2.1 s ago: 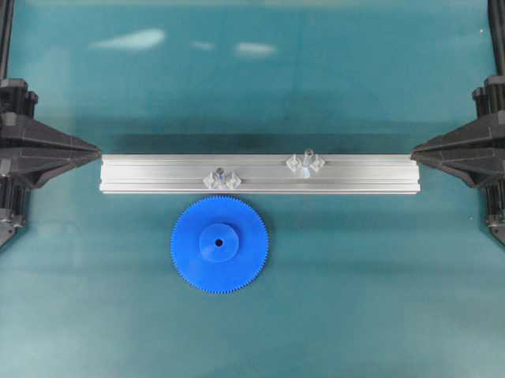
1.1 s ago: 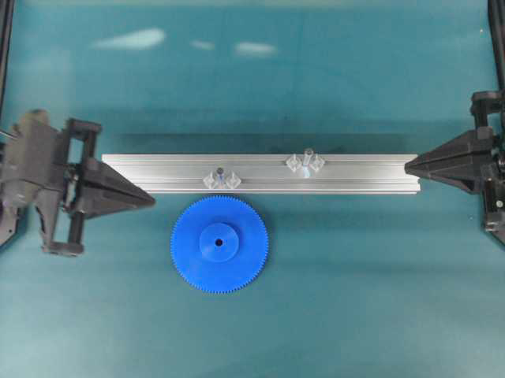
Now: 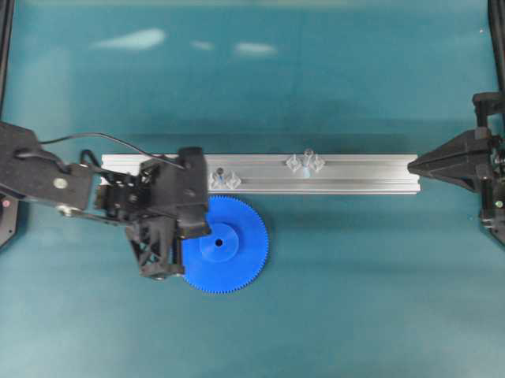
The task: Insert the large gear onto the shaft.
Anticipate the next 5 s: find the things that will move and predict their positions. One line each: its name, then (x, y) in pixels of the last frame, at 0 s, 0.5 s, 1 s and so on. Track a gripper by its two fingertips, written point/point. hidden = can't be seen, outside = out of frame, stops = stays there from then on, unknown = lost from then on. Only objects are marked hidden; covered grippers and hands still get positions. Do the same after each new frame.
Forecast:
left gripper: (210, 228)/(210, 232) (218, 233)/(218, 238) (222, 235)/(221, 240) (222, 235)/(221, 242) (223, 227)/(220, 252) (225, 216)/(219, 264) (224, 218)/(219, 266) (224, 219)/(218, 266) (224, 219)/(218, 266) (223, 221)/(218, 265) (223, 224)/(218, 261)

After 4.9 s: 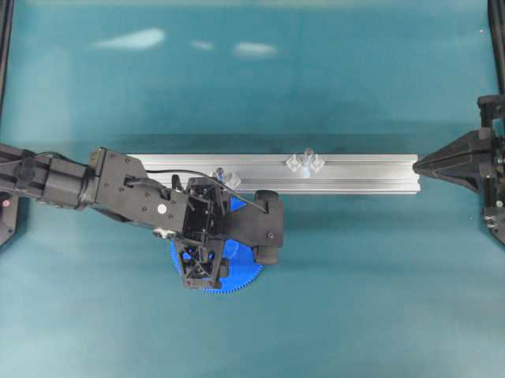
large blue gear: (219, 244) (219, 244) (223, 243) (242, 219) (264, 190) (282, 168) (296, 159) (303, 159) (310, 155) (310, 152) (310, 150)
left gripper: (223, 224)/(218, 261) (223, 224)/(218, 261) (227, 223)/(221, 260) (246, 199)/(241, 236) (266, 169)/(262, 207) (284, 146)/(282, 184) (297, 138)/(297, 176) (304, 137)/(305, 175) (310, 134)/(313, 171) (310, 130)/(313, 167) (310, 129)/(313, 166)

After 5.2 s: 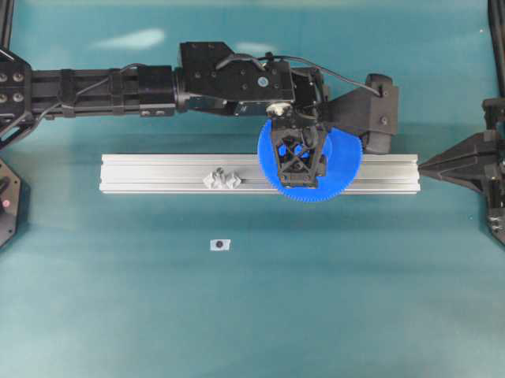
left gripper: (310, 129)/(313, 166) (310, 128)/(314, 167) (311, 127)/(315, 171) (311, 125)/(314, 170) (310, 118)/(313, 163) (303, 114)/(307, 160) (293, 113)/(297, 159) (291, 113)/(295, 160) (300, 117)/(304, 164) stops

